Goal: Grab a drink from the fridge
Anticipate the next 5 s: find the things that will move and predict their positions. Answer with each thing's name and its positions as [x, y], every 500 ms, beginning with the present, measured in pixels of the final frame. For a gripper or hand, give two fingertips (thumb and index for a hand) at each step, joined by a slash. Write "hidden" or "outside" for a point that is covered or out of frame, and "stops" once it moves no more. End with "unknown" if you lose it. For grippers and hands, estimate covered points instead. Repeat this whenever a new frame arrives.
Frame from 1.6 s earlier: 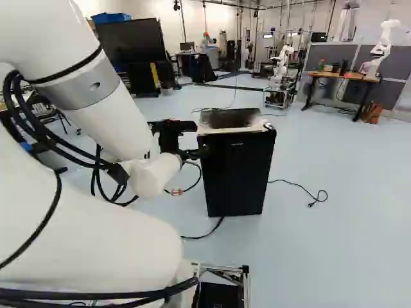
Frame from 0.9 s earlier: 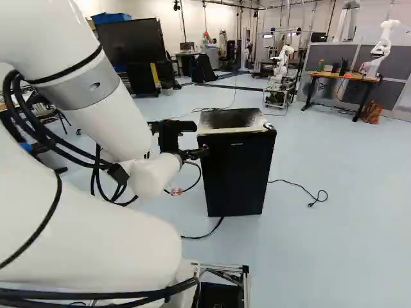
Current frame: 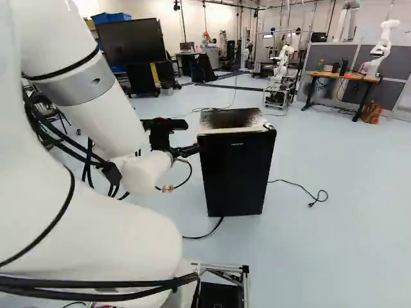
black gripper with orange fingertips: [173, 136]/[201, 144] [168, 135]/[197, 142] [164, 133]/[193, 140] [162, 134]/[190, 141] [164, 138]/[190, 146] [166, 140]/[188, 149] [168, 143]/[187, 152] [170, 146]/[186, 155] [170, 148]/[184, 159] [172, 144]/[184, 158] [179, 142]/[190, 157]

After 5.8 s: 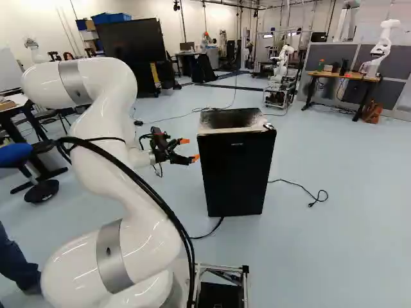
black mini fridge door: [236, 174] [236, 174] [236, 174] [236, 174] [236, 175] [236, 175] [237, 178] [239, 183] [242, 187] stops
black gripper with orange fingertips: [189, 141]/[199, 155] [192, 139]/[201, 155] [195, 138]/[204, 154] [197, 137]/[206, 154] [198, 138]/[207, 154] [199, 138]/[208, 155] [200, 145]/[211, 163] [203, 155]/[213, 175] [208, 168]/[215, 189] [206, 174]/[214, 193] [205, 166]/[213, 188]

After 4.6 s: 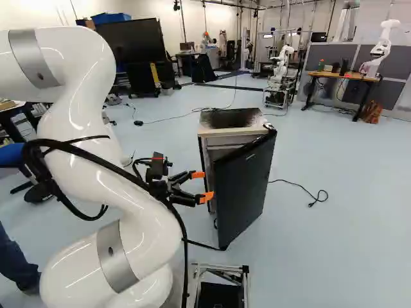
black mini fridge door: [245, 189] [243, 188] [243, 187] [242, 187] [242, 187] [242, 187] [248, 190] [258, 194] [268, 199] [277, 200] [277, 200]
black gripper with orange fingertips: [205, 175]/[214, 194] [205, 164]/[213, 187] [196, 158]/[204, 180] [201, 151]/[206, 174] [210, 148]/[213, 172] [219, 151]/[220, 175] [230, 161]/[224, 185] [243, 174]/[227, 198] [256, 187]/[231, 210] [259, 189]/[233, 214] [269, 175]/[251, 202]

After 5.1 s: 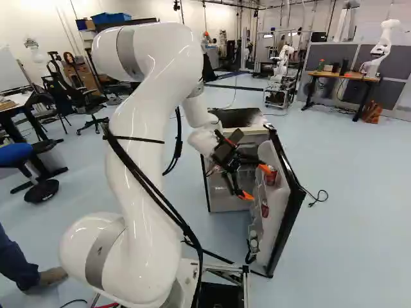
black mini fridge door: [277, 200] [279, 200] [291, 200] [295, 200] stops
red soda can: [270, 175] [272, 175] [282, 176] [286, 176] stops
black gripper with orange fingertips: [270, 173]/[254, 200] [284, 167]/[270, 193] [297, 165]/[278, 190] [300, 167]/[281, 193] [295, 172]/[279, 200] [288, 170]/[280, 199] [276, 164]/[278, 191] [261, 158]/[273, 183] [245, 157]/[263, 176] [229, 155]/[254, 167] [218, 152]/[243, 161]

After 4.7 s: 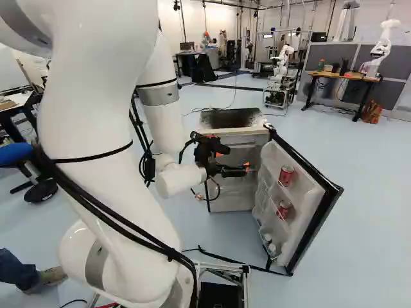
black gripper with orange fingertips: [223, 153]/[249, 164] [214, 151]/[240, 159] [208, 153]/[234, 161] [207, 155]/[234, 162] [220, 157]/[245, 166] [235, 161]/[260, 172] [249, 164]/[271, 178] [262, 168]/[283, 184] [262, 163]/[281, 178] [266, 161]/[283, 175] [271, 162]/[288, 178]
human hand on the left: outside outside outside outside outside outside outside outside [1, 165]/[9, 174] [4, 160]/[14, 170] [6, 156]/[17, 167]
human hand on the right: outside outside outside outside outside outside outside outside [1, 155]/[17, 165] [5, 152]/[21, 162] [7, 151]/[24, 159]

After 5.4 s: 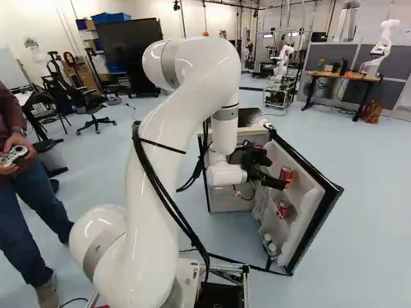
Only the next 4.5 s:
red soda can: [286, 176] [286, 176] [285, 175] [285, 175] [285, 175] [285, 173] [281, 175] [277, 176] [272, 175] [259, 166]
black gripper with orange fingertips: [275, 163]/[292, 181] [280, 163]/[296, 180] [284, 169]/[293, 176] [284, 169]/[293, 176] [284, 168]/[293, 176] [284, 166]/[293, 175] [279, 167]/[290, 176] [275, 168]/[287, 177] [269, 167]/[282, 177] [256, 158]/[270, 168]

